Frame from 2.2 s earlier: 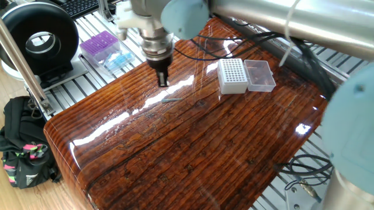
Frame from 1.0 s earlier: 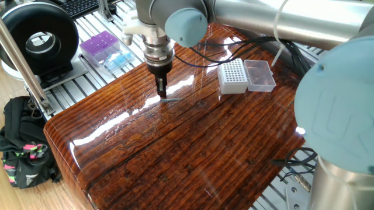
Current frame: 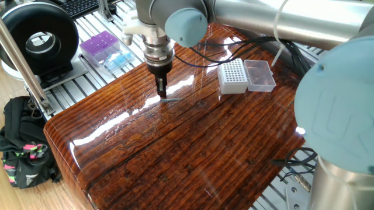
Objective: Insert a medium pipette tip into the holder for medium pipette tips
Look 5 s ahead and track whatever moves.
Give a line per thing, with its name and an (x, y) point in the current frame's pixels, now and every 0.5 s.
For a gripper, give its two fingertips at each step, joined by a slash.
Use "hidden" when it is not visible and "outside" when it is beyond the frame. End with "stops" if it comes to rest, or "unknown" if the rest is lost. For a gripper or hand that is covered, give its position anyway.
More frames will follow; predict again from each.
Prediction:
blue pipette tip: (171, 100) (172, 99) (176, 98) (177, 98) (177, 98) (177, 98) (188, 107) (195, 112) stops
gripper: (162, 97)/(162, 88) (163, 102)/(163, 93) (165, 104)/(165, 96) (164, 103)/(164, 97) (165, 101)/(165, 97) (172, 100)/(172, 97) (189, 105)/(189, 101) (194, 108)/(194, 105) (189, 104)/(189, 101) (178, 105)/(178, 96) (184, 109)/(183, 101)

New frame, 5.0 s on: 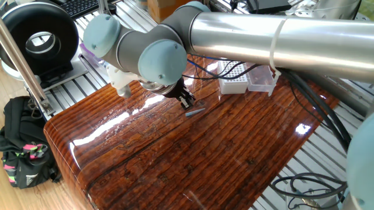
gripper: (193, 102)/(191, 99) (187, 103)/(185, 100) (189, 109)/(182, 94) (186, 115)/(180, 102) (187, 116)/(181, 104) (190, 110)/(185, 100) (198, 101)/(187, 89) (195, 104)/(187, 95) (199, 98)/(191, 89) (202, 99)/(195, 90) (199, 102)/(192, 93)

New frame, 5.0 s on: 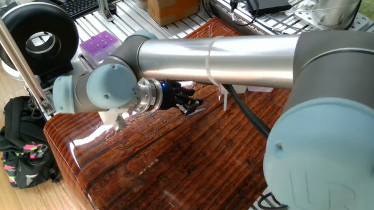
gripper: (198, 104)/(191, 95) (199, 110)/(193, 98) (196, 114)/(191, 102) (189, 115)/(185, 103) (186, 114)/(180, 103) (186, 114)/(180, 103) (189, 114)/(182, 104) (191, 114)/(184, 104) (192, 115)/(185, 106) (192, 115)/(186, 106) (192, 116)/(187, 108)

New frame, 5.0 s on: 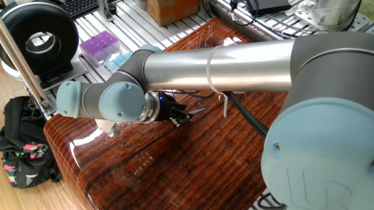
blue pipette tip: (195, 112) (195, 112) (195, 112) (195, 112) (195, 110) (195, 110) (192, 90) (191, 86) (191, 86) (189, 83) (189, 83)
gripper: (192, 116)/(186, 107) (192, 116)/(187, 108) (192, 115)/(188, 108) (190, 111)/(189, 111) (190, 111)/(190, 111) (189, 101)/(189, 101) (185, 86)/(185, 85) (185, 79)/(185, 79) (184, 81)/(184, 81) (183, 79)/(183, 79) (183, 71)/(183, 71)

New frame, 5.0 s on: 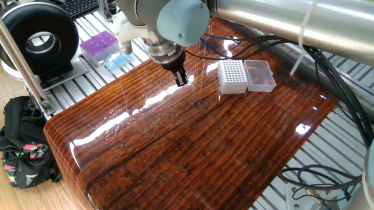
blue pipette tip: (189, 83) (189, 83) (188, 77) (189, 64) (194, 42) (196, 33) (199, 34) (199, 34) (199, 34) (214, 43) (220, 45)
gripper: (183, 74)/(183, 74) (182, 71)/(182, 71) (183, 74)/(183, 74) (185, 65)/(185, 65) (178, 44)/(178, 43) (187, 30)/(187, 30) (194, 29)/(194, 29) (201, 34)/(201, 34) (207, 37)/(207, 37) (208, 38)/(208, 38) (207, 40)/(207, 40)

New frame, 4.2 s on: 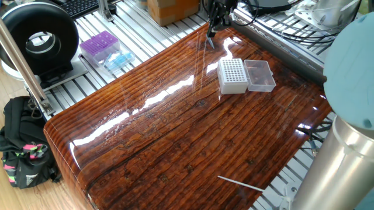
blue pipette tip: (210, 41) (216, 44) (222, 46) (228, 48) (231, 48) (231, 48) (227, 47) (221, 46) stops
gripper: (207, 39)/(207, 39) (210, 42)/(210, 42) (222, 43)/(222, 43) (226, 44)/(225, 44) (229, 44)/(229, 44) (225, 43)/(225, 43) (220, 41)/(220, 41) (220, 40)/(220, 40) (222, 41)/(222, 41) stops

